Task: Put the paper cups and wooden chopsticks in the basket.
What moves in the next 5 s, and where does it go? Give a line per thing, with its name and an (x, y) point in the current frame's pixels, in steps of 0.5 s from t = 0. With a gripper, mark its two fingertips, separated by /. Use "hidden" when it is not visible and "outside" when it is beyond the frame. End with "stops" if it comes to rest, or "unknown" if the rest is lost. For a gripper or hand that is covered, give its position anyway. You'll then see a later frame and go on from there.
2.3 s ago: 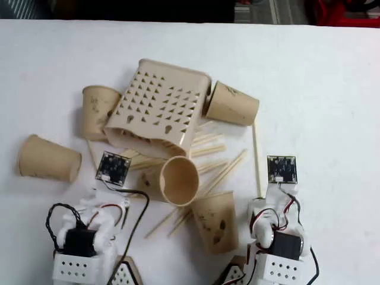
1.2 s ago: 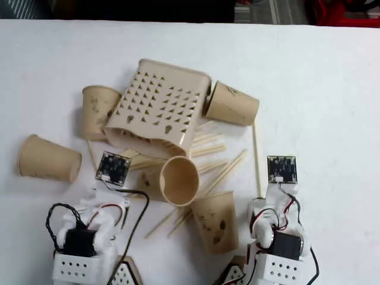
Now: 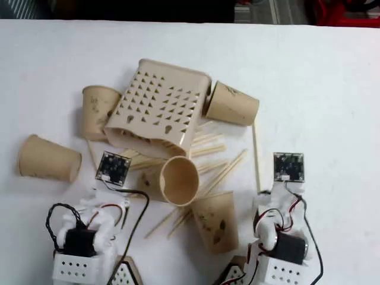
beige plastic basket: (159, 109) (159, 109) (159, 109) (159, 109) (159, 109) (159, 105) (159, 102) (161, 102) (168, 95) (175, 85) (178, 79)
brown paper cup: (100, 113) (100, 113) (100, 113) (100, 113) (100, 113) (95, 111) (89, 110) stops
right gripper: (265, 192)/(274, 192) (262, 159)/(274, 156) (204, 148)/(218, 135) (163, 142)/(177, 124) (148, 144)/(158, 126) (150, 134)/(158, 121) (152, 123)/(157, 115) (161, 111)/(166, 104) (178, 93)/(184, 86) (187, 75)/(194, 68) (195, 74)/(206, 64)

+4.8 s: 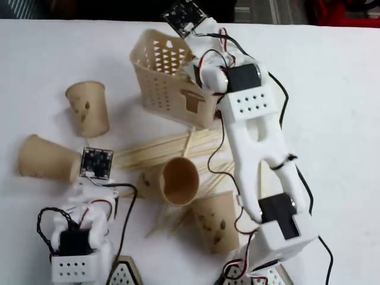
brown paper cup: (169, 182) (169, 182) (169, 182) (169, 182) (169, 182) (168, 181) (169, 140) (169, 99) (172, 67) (184, 68) (196, 70)
wooden chopstick: (177, 175) (177, 175) (177, 175) (177, 175) (177, 175) (180, 177) (185, 178) (191, 180) (195, 181) stops
right gripper: (189, 65)/(197, 58) (203, 87)/(218, 72) (195, 133)/(210, 116) (181, 175)/(194, 157) (179, 181)/(193, 164) (180, 176)/(188, 167) (184, 137)/(192, 130) (187, 98)/(195, 92) (191, 67)/(200, 61) (198, 65)/(213, 59) (205, 64)/(225, 56)

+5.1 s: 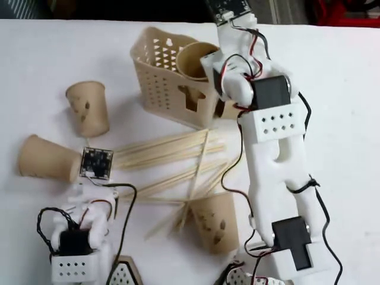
brown paper cup: (215, 222) (215, 222) (215, 222) (215, 222) (215, 227) (216, 235) (216, 230) (211, 202) (206, 170) (204, 162) (204, 167)
wooden chopstick: (195, 181) (195, 181) (195, 181) (195, 181) (196, 182) (197, 183) (196, 183) (196, 181) (196, 179) (188, 177) (175, 176)
right gripper: (206, 64)/(227, 56) (205, 105)/(223, 93) (204, 146)/(219, 131) (202, 188)/(216, 168) (198, 208)/(208, 192) (200, 213)/(206, 203) (203, 207)/(209, 200) (205, 183)/(212, 176) (206, 160)/(213, 153) (204, 154)/(213, 145) (201, 156)/(215, 144)

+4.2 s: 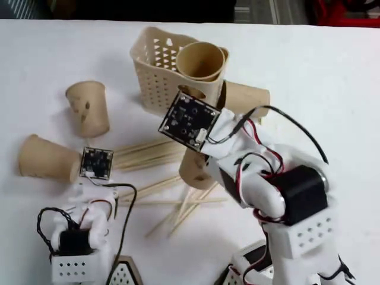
brown paper cup: (204, 159) (204, 164) (204, 169) (204, 171) (204, 170) (207, 171) (218, 170) (223, 162) (218, 135) (211, 108) (206, 87)
wooden chopstick: (195, 178) (183, 177) (170, 176) (163, 176) stops
right gripper: (205, 153)/(213, 146) (203, 155)/(214, 145) (200, 157)/(215, 144) (199, 156)/(217, 142) (199, 153)/(218, 142) (197, 157)/(213, 147) (203, 152)/(212, 145) (207, 143)/(214, 137) (204, 117)/(211, 111) (198, 93)/(206, 86) (193, 78)/(202, 70)

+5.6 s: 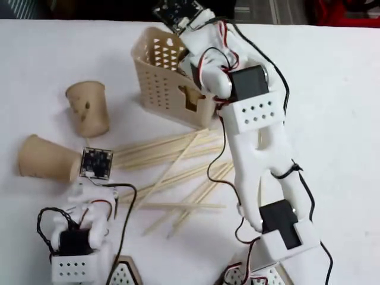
left gripper: (96, 188)/(103, 189) (96, 188)/(103, 189) (95, 188)/(102, 189) (87, 180)/(94, 182) (68, 164)/(75, 165) (46, 150)/(53, 150) (18, 148)/(30, 146) (9, 149)/(32, 143) (17, 154)/(42, 143) (25, 159)/(52, 144) (32, 156)/(50, 146)
right gripper: (185, 64)/(202, 50) (180, 107)/(199, 90) (185, 152)/(202, 135) (194, 165)/(208, 152) (202, 158)/(213, 150) (208, 152)/(217, 149) (208, 153)/(216, 149) (206, 155)/(215, 151) stops

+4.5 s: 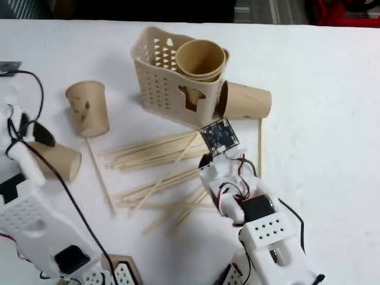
brown paper cup: (49, 159) (44, 160) (38, 162) (33, 131) (70, 70) (133, 37) (166, 37) (192, 36) (198, 44) (199, 60) (199, 64)
left gripper: (25, 159)/(52, 144) (32, 156)/(50, 146) (39, 153)/(49, 148) (37, 118)/(47, 114) (77, 65)/(87, 65) (142, 36)/(150, 39) (173, 38)/(181, 42) (199, 39)/(207, 43) (205, 46)/(213, 51) (188, 45)/(213, 59) (115, 50)/(148, 61)
right gripper: (205, 156)/(214, 152) (205, 156)/(213, 152) (205, 156)/(213, 152) (205, 157)/(213, 153) (203, 164)/(210, 159) (199, 167)/(207, 162) stops

